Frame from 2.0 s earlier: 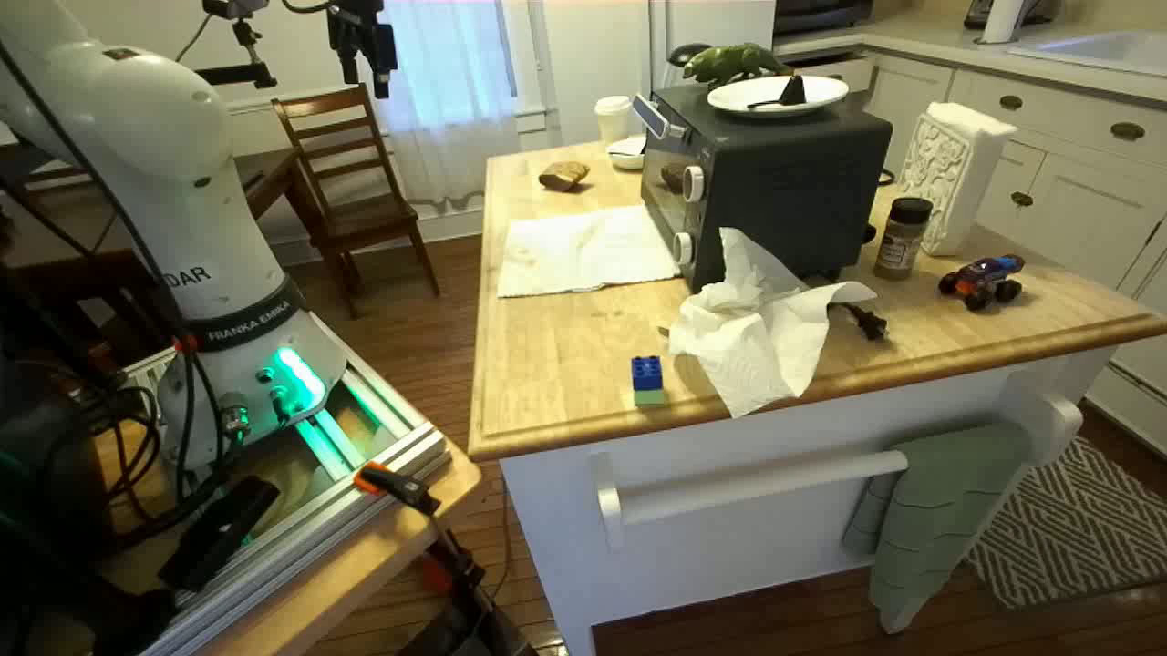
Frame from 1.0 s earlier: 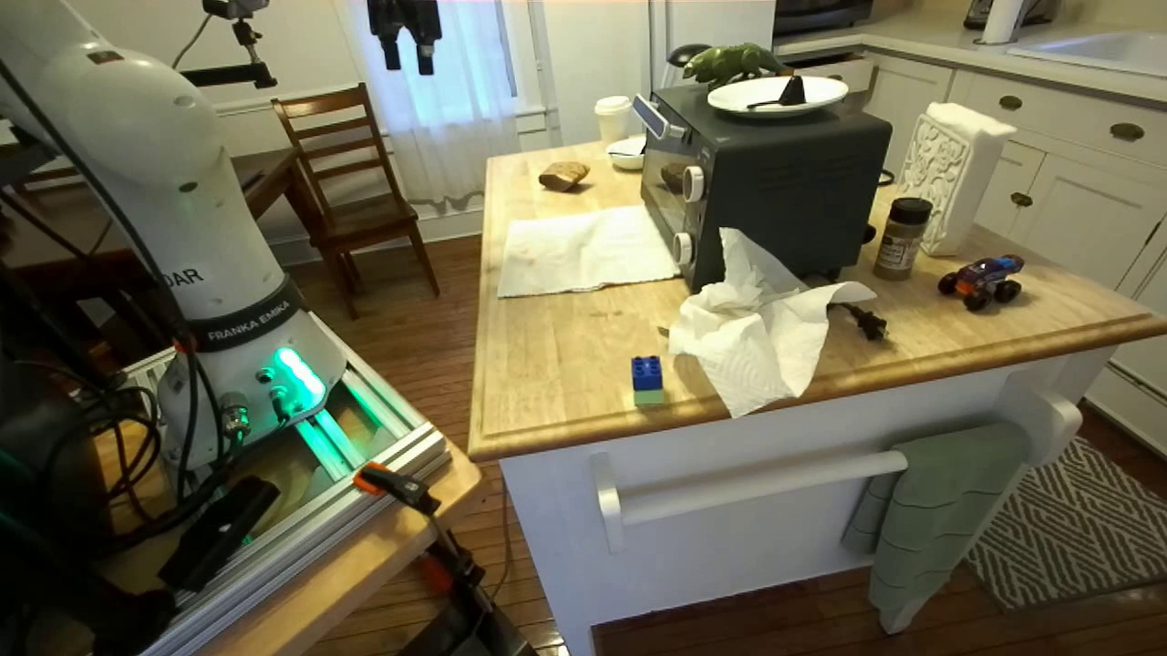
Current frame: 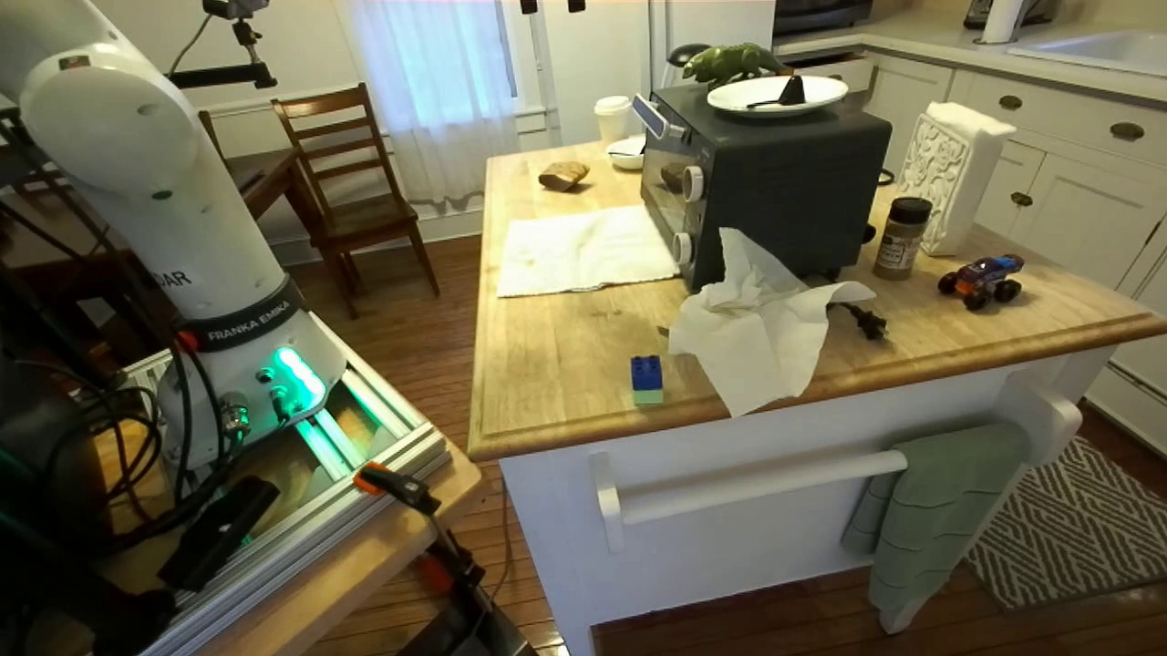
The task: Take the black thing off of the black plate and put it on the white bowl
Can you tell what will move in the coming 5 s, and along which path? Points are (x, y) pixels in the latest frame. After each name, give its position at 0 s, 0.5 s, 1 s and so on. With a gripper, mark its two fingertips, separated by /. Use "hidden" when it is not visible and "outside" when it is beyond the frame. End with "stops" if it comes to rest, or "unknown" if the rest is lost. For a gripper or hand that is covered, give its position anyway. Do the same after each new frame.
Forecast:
gripper: (577, 10)/(534, 13) (577, 11)/(535, 13) (625, 19)/(576, 22) (695, 42)/(637, 44) (740, 75)/(680, 70) (771, 87)/(715, 82) (775, 99)/(740, 96) (779, 108)/(754, 105) (761, 97)/(755, 96) (684, 4)/(679, 3) outside

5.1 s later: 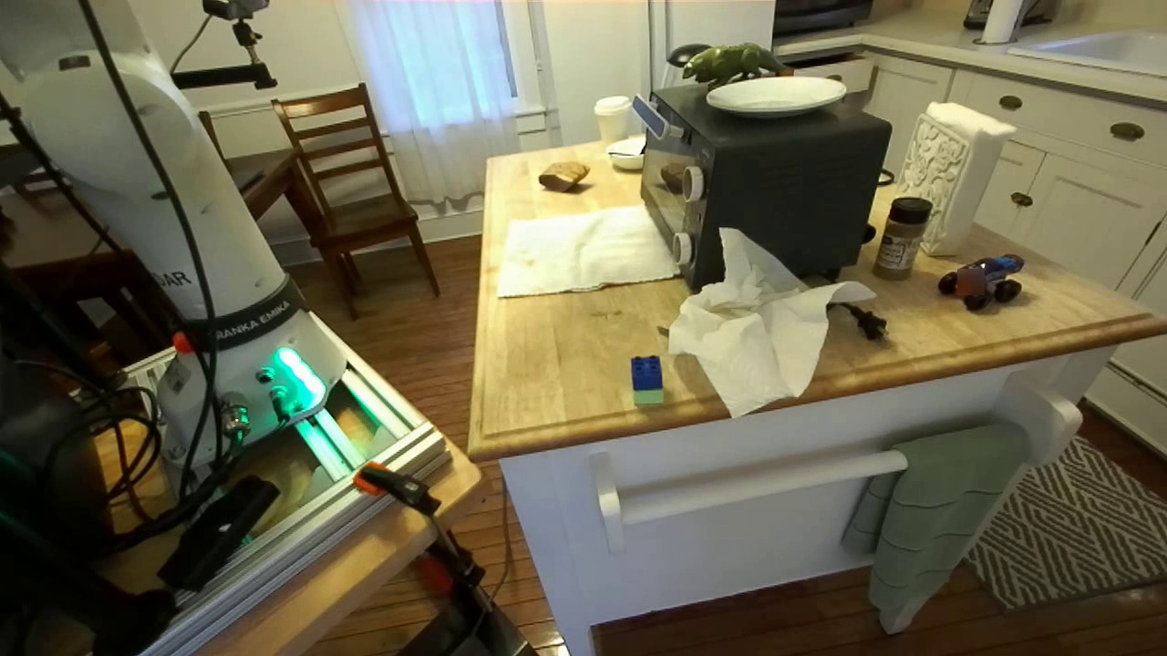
black measuring scoop: hidden (576, 32) (569, 47) (567, 57) (572, 90) (593, 110) (607, 123) (620, 136) (629, 146) stops
gripper: outside (564, 43)/(562, 42) (559, 57)/(557, 56) (556, 65)/(554, 63) (562, 98)/(560, 97) (584, 116)/(582, 115) (607, 130)/(605, 129) (619, 141)/(618, 141) (621, 151)/(620, 150) stops

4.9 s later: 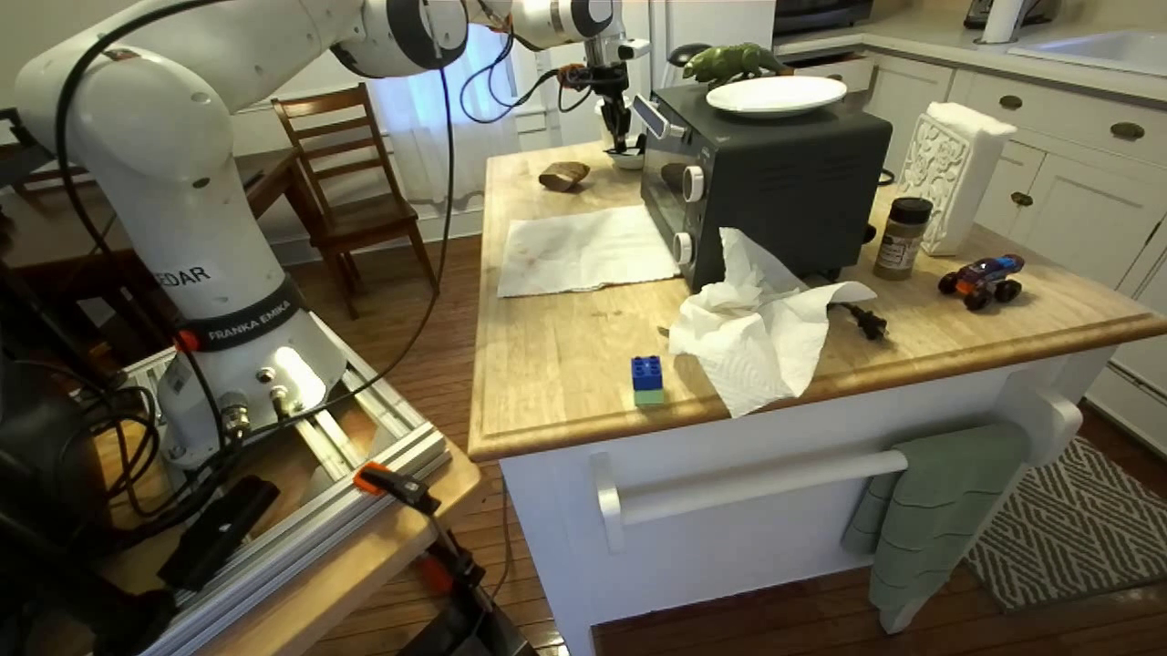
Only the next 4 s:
gripper: (622, 151)/(621, 150) (624, 150)/(619, 147) (627, 136)/(615, 129) (627, 144)/(615, 141) (634, 145)/(619, 143) (634, 146)/(618, 144) (617, 95)/(601, 95) (609, 5)/(583, 7) outside

